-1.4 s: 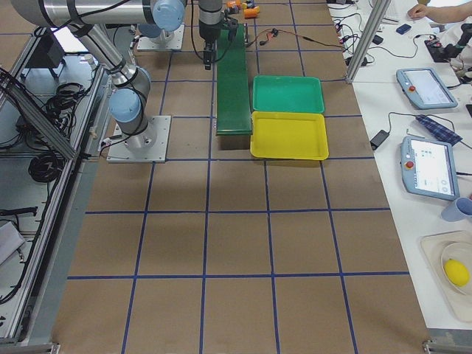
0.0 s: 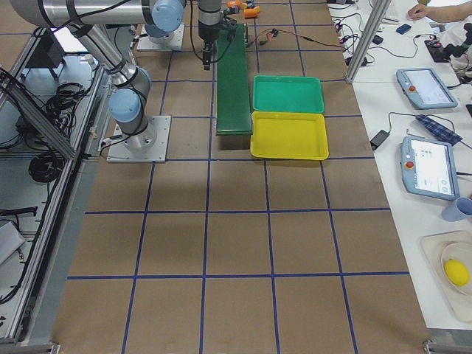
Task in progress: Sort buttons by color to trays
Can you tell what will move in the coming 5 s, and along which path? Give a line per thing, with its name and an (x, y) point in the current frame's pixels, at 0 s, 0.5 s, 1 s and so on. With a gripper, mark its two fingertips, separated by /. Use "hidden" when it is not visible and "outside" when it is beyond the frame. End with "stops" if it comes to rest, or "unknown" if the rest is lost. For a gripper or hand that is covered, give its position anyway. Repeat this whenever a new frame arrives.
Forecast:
orange cylinder: (251, 13) (251, 13) (251, 13) (251, 13) (251, 13) (246, 14) (240, 15) (235, 16) (233, 24) (231, 33) (231, 36)
robot's left gripper: outside outside (247, 6)/(249, 14) (248, 13)/(250, 20) (248, 16)/(248, 21) (248, 13)/(247, 18) (245, 8)/(241, 12) (237, 19)/(229, 21) (234, 27)/(225, 27) (238, 25)/(226, 26) (248, 9)/(236, 14)

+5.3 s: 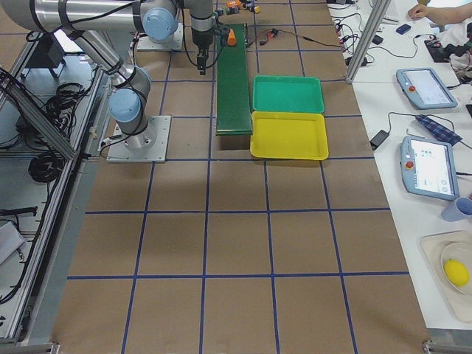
orange cylinder: (232, 38) (232, 39) (232, 41) (232, 43) (232, 46) (231, 48) (231, 50) (231, 52) (231, 54) (232, 56) (232, 59)
yellow push button: (254, 9) (254, 9) (253, 9) (251, 8) (249, 7) (242, 17) (235, 27) (230, 35) (230, 37) stops
robot's left gripper: (256, 4)/(246, 10) (261, 3)/(254, 10) (255, 10)/(250, 16) (252, 12)/(249, 15) (249, 10)/(245, 12) (241, 17)/(236, 19) (234, 28)/(228, 29) (242, 22)/(229, 26) (238, 9)/(228, 14) (242, 2)/(235, 8) outside/(245, 1)
robot's right gripper: (206, 60)/(203, 75) (207, 59)/(203, 74) (206, 60)/(203, 75) (206, 60)/(202, 76) (206, 61)/(202, 75) (206, 60)/(203, 75) (207, 60)/(203, 75) (209, 60)/(203, 75) (216, 59)/(203, 72) (219, 57)/(202, 68) (221, 57)/(203, 67)

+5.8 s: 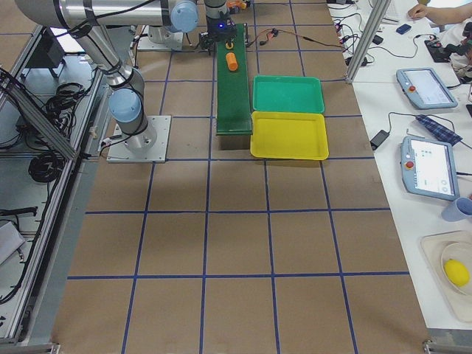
orange cylinder: (232, 62) (232, 64) (232, 66) (232, 69) (232, 71) (232, 73) (232, 76) (232, 78) (233, 81) (233, 83) (233, 86)
yellow push button: (229, 44) (229, 46) (229, 48) (229, 50) (229, 52) (229, 54) (230, 56) (230, 58) (230, 60) (230, 63) (230, 65)
robot's left gripper: (256, 1)/(245, 4) (255, 5)/(244, 7) (254, 8)/(245, 9) (253, 8)/(247, 10) (253, 8)/(247, 9) (255, 6)/(249, 6) (247, 7)/(241, 9) (240, 14)/(235, 17) (231, 28)/(227, 31) (233, 25)/(227, 31) (236, 8)/(234, 16)
robot's right gripper: (229, 47)/(210, 54) (232, 47)/(213, 53) (235, 50)/(216, 56) (240, 53)/(220, 58) (239, 54)/(219, 60) (237, 54)/(218, 60) (235, 56)/(216, 61) (235, 57)/(216, 61) (236, 57)/(216, 62) (235, 58)/(216, 63) (237, 59)/(219, 63)

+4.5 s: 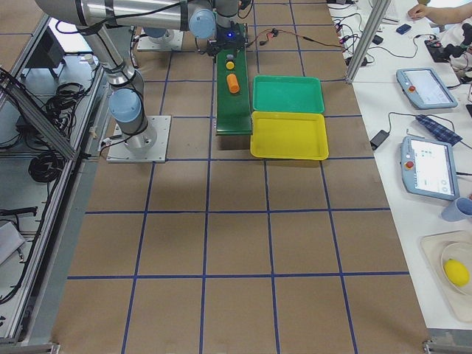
orange cylinder: (233, 83) (233, 86) (233, 89) (233, 92) (233, 94) (234, 97) (234, 100) (234, 103) (234, 106) (234, 109) (234, 113)
yellow push button: (230, 63) (230, 65) (230, 68) (230, 70) (230, 73) (231, 75) (236, 77) (247, 76) (262, 86) (276, 102) (277, 111)
robot's left gripper: (233, 26)/(227, 32) (236, 9)/(234, 16) (228, 5)/(229, 12) (217, 13)/(220, 19) (217, 15)/(220, 21) (218, 16)/(221, 21) (219, 15)/(220, 18) (230, 9)/(230, 13) (238, 12)/(235, 16) (241, 25)/(236, 26) (238, 33)/(232, 33)
robot's right gripper: (234, 58)/(215, 63) (237, 59)/(220, 63) (237, 62)/(220, 66) (238, 66)/(221, 68) (240, 70)/(223, 72) (239, 72)/(224, 74) (237, 73)/(230, 74) (245, 68)/(237, 70) (265, 80)/(257, 83) (278, 98)/(271, 102) (280, 106)/(273, 110)

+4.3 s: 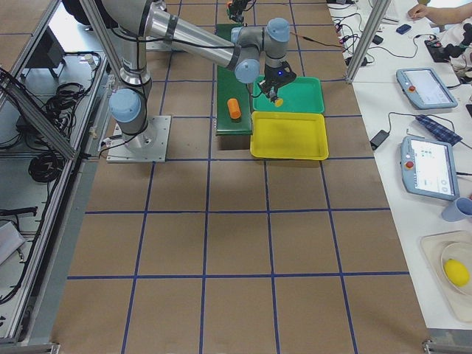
orange cylinder: (234, 108) (234, 111) (234, 115) (235, 118) (235, 121) (235, 124) (233, 131) (226, 147) (220, 164) (216, 171) (214, 172)
yellow push button: (276, 100) (277, 108) (277, 116) (278, 123) stops
yellow push button: hidden hidden hidden hidden (229, 68) (229, 69) (229, 71) (229, 74) (229, 76) (229, 78) (229, 81)
dark green push button: (236, 18) (233, 25) (231, 31) (229, 38) hidden hidden hidden hidden hidden hidden hidden
robot's left gripper: (240, 20)/(236, 23) (240, 31)/(234, 31) (233, 38)/(227, 37) (240, 34)/(226, 34) (248, 16)/(234, 20) (244, 5)/(234, 10) (243, 2)/(235, 9) (239, 3)/(229, 9) stops
robot's right gripper: (275, 93)/(268, 97) (280, 105)/(273, 108) (281, 105)/(270, 112) (278, 100)/(263, 109) (275, 88)/(261, 99) (261, 70)/(245, 79) (241, 64)/(225, 70) (236, 69)/(220, 74) (240, 73)/(223, 78) stops

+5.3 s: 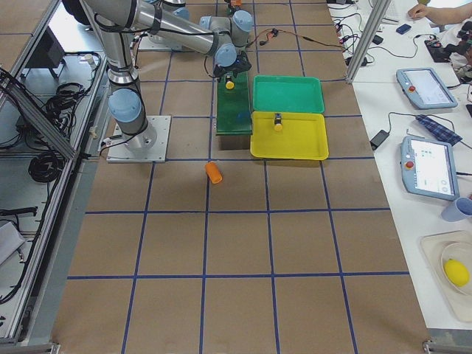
orange cylinder: (213, 173) (219, 170) (222, 168) stops
orange cylinder: (235, 3) (237, 3) (238, 3) hidden (246, 16) (234, 29) (233, 33) (232, 38) (231, 40) hidden hidden
yellow push button: (229, 83) (232, 83) (239, 83) (261, 89) (279, 108) (280, 124) (280, 128) (280, 132) stops
dark green push button: hidden hidden hidden (230, 66) (231, 68) hidden hidden hidden hidden hidden (231, 83)
robot's left gripper: (241, 6)/(232, 11) (240, 9)/(234, 12) (244, 6)/(238, 9) (251, 9)/(244, 10) (252, 23)/(244, 23) (238, 36)/(230, 35) (232, 39)/(223, 39) (238, 31)/(225, 33) (239, 16)/(230, 19) (238, 9)/(233, 13) (236, 9)/(234, 15)
robot's right gripper: (234, 79)/(219, 83) (230, 82)/(223, 84) (238, 81)/(233, 83) (260, 87)/(256, 91) (278, 105)/(274, 109) (283, 117)/(281, 122) (283, 121)/(279, 128) (284, 115)/(277, 128) (281, 104)/(272, 117) (257, 79)/(242, 89) (238, 77)/(221, 84)

